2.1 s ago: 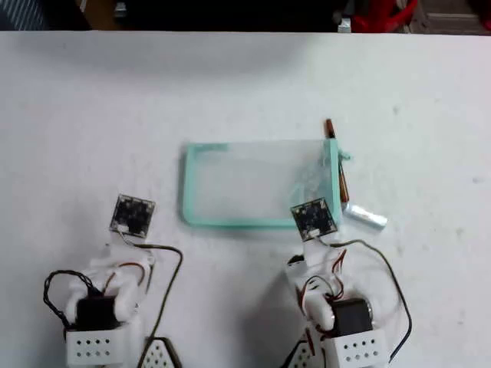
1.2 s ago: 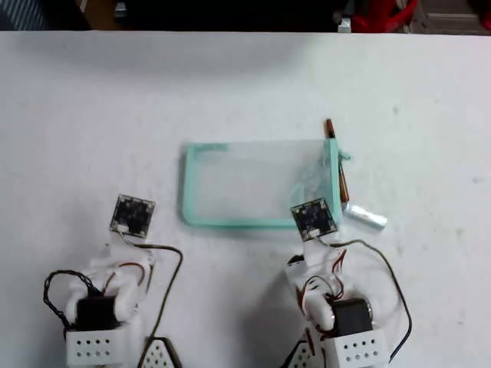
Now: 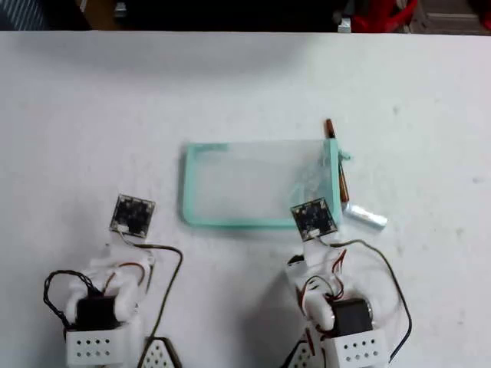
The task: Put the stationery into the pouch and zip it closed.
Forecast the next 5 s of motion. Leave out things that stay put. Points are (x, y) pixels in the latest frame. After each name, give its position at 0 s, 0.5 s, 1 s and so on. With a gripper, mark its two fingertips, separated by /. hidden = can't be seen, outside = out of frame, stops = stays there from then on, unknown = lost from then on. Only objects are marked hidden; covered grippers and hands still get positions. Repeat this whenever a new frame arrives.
left gripper: (139, 248)/(144, 250) (137, 241)/(143, 242) (137, 235)/(142, 237) (137, 238)/(143, 240) (137, 238)/(143, 240) (136, 232)/(142, 234) (136, 213)/(142, 215) (140, 169)/(149, 173) (190, 161)/(196, 163) (196, 182)/(202, 185) (199, 192)/(204, 195)
right gripper: (302, 249)/(308, 248) (302, 249)/(308, 248) (284, 255)/(290, 253) (277, 244)/(283, 241) (276, 203)/(282, 200) (306, 197)/(313, 195) (308, 196)/(315, 194) (308, 196)/(315, 194) (312, 192)/(319, 191) (316, 186)/(322, 184) (314, 188)/(320, 187)

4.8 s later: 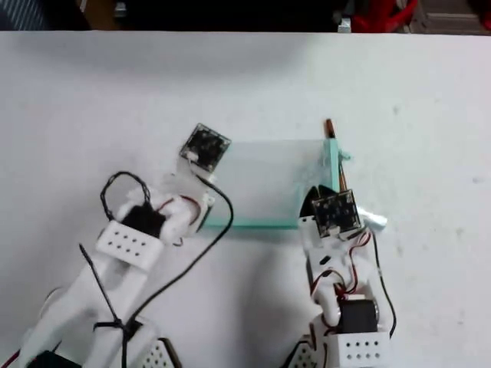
left gripper: (201, 189)/(206, 193) (196, 195)/(201, 199) (196, 195)/(201, 199) (196, 195)/(201, 199) (194, 195)/(200, 198) (188, 191)/(194, 194) (185, 190)/(191, 193) (182, 189)/(188, 192) (180, 189)/(186, 192) (180, 189)/(186, 192) (183, 177)/(220, 190)
right gripper: (314, 186)/(320, 185) (315, 191)/(321, 189) (315, 199)/(321, 197) (318, 195)/(324, 194) (325, 194)/(331, 192) (323, 196)/(329, 194) (323, 196)/(329, 195) (323, 197)/(329, 195) (323, 197)/(329, 195) (323, 197)/(331, 195) (323, 197)/(363, 186)

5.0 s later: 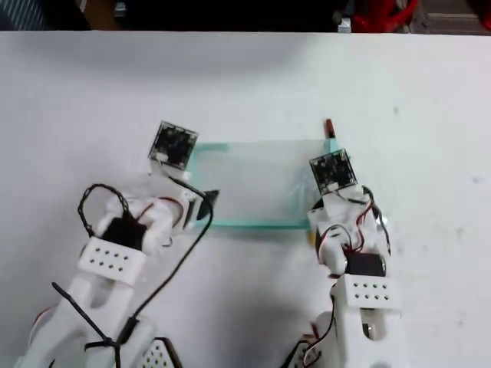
left gripper: (183, 177)/(220, 190) (183, 177)/(203, 184) (183, 177)/(193, 182) (183, 177)/(200, 183) (183, 177)/(206, 185) (183, 177)/(210, 186) (183, 177)/(212, 187) (183, 177)/(214, 187) (182, 177)/(213, 187) (180, 176)/(211, 185) (179, 175)/(208, 183)
right gripper: (323, 197)/(363, 186) (323, 197)/(352, 188) (323, 197)/(338, 192) (323, 197)/(345, 190) (323, 197)/(353, 188) (323, 197)/(358, 186) (322, 197)/(358, 186) (322, 196)/(358, 186) (328, 191)/(361, 182) (339, 183)/(365, 177) (350, 175)/(370, 172)

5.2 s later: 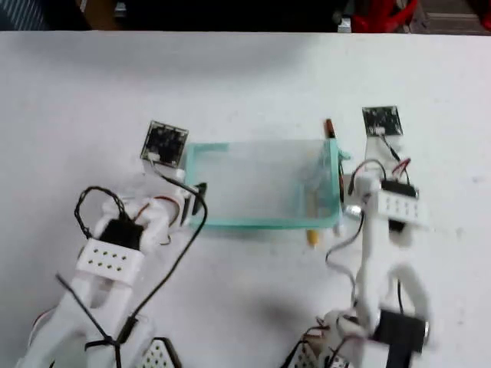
translucent teal zipper pouch: (262, 184) (262, 184) (262, 184) (262, 184) (262, 184) (262, 184) (262, 184) (262, 184) (254, 191) (244, 201) (239, 211)
right gripper: (354, 172)/(371, 170) (349, 158)/(366, 155) (341, 155)/(357, 152) (342, 155)/(353, 153) (348, 156)/(360, 154) (362, 152)/(376, 150) (378, 143)/(394, 143) (341, 140)/(356, 149) (311, 148)/(327, 156) (305, 158)/(323, 160) (296, 178)/(310, 170)

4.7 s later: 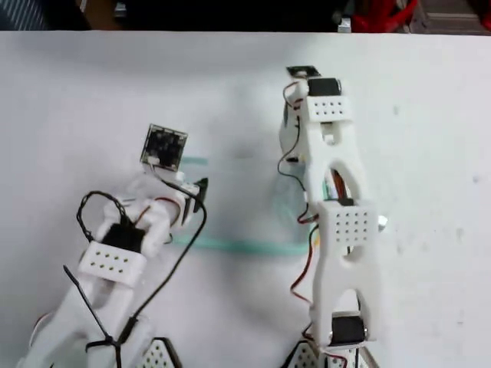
translucent teal zipper pouch: (242, 205) (237, 215) (237, 216) (234, 216) (228, 210) (226, 201) (255, 178) (269, 144) (262, 134) (252, 132) (243, 130)
left gripper: (178, 170)/(208, 177) (178, 170)/(208, 177) (178, 170)/(208, 177) (178, 170)/(208, 177) (178, 170)/(208, 177) (178, 170)/(208, 177) (174, 173)/(215, 184) (180, 181)/(226, 199) (182, 184)/(228, 204) (183, 184)/(228, 206) (188, 192)/(230, 220)
right gripper: (304, 163)/(322, 162) (290, 189)/(302, 175) (305, 184)/(311, 170) (311, 180)/(312, 170) (301, 172)/(302, 166) (298, 159)/(300, 155) (304, 132)/(308, 128) (308, 100)/(313, 98) (300, 94)/(305, 91) (289, 94)/(295, 92) (278, 94)/(283, 92)

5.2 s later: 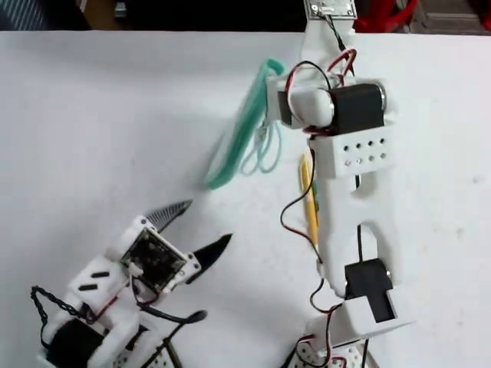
translucent teal zipper pouch: (241, 129) (239, 127) (206, 136) (200, 142) (214, 141) (231, 152) (237, 160) (240, 167) (234, 161) (227, 154) (224, 156)
left gripper: (193, 200)/(232, 233) (191, 204)/(236, 244) (186, 185)/(236, 217) (188, 169)/(212, 181) (190, 169)/(199, 172) (173, 174)/(209, 191) (169, 186)/(213, 208) (170, 199)/(216, 224) (170, 188)/(216, 210) (169, 177)/(216, 196) (188, 170)/(229, 189)
right gripper: (273, 94)/(278, 92) (267, 91)/(272, 90) (229, 99)/(234, 97) (230, 117)/(235, 114) (250, 117)/(255, 114) (273, 130)/(278, 126) (270, 130)/(274, 126) (259, 127)/(265, 123) (255, 122)/(261, 118) (251, 118)/(256, 114) (248, 119)/(253, 115)

